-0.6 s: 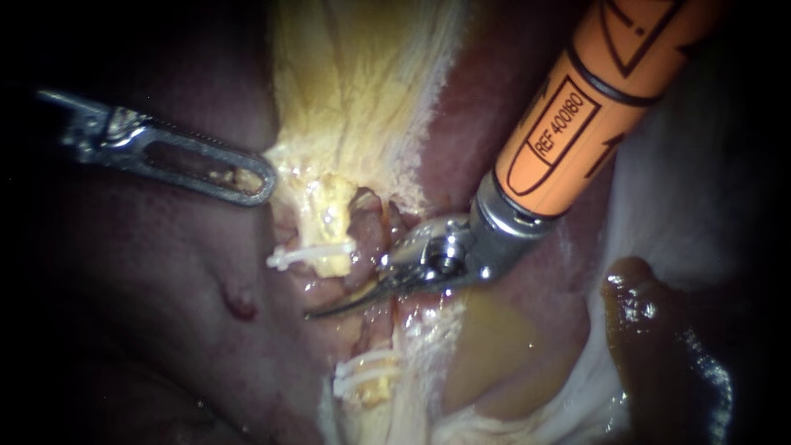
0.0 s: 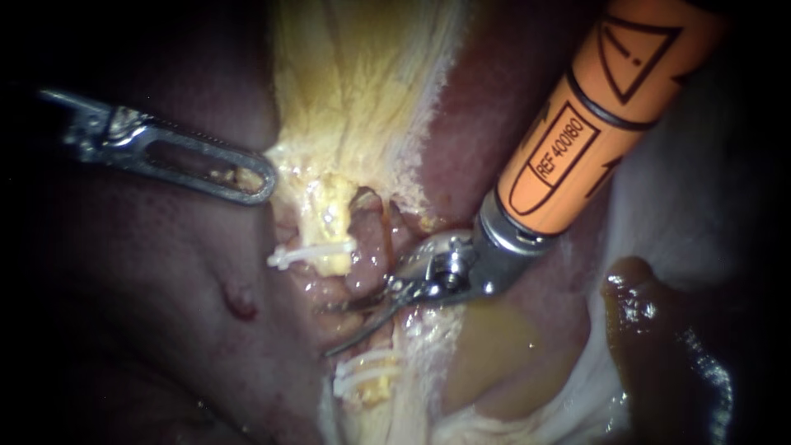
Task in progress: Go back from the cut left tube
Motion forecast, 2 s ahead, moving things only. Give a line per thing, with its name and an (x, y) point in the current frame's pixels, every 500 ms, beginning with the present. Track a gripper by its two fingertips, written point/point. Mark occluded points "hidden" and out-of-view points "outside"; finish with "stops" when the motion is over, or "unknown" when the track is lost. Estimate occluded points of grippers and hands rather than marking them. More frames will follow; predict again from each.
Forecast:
yellow gallbladder with clipped duct: (358, 104) (358, 104) (358, 104) (364, 104) (383, 104)
left gripper: (272, 180)/(268, 188) (272, 180)/(268, 187) (272, 179)/(268, 187) (288, 182)/(284, 189) (341, 194)/(337, 203)
right gripper: (326, 308)/(326, 355) (399, 267)/(400, 327) (471, 227)/(475, 299) (495, 216)/(503, 289) (498, 216)/(506, 289)

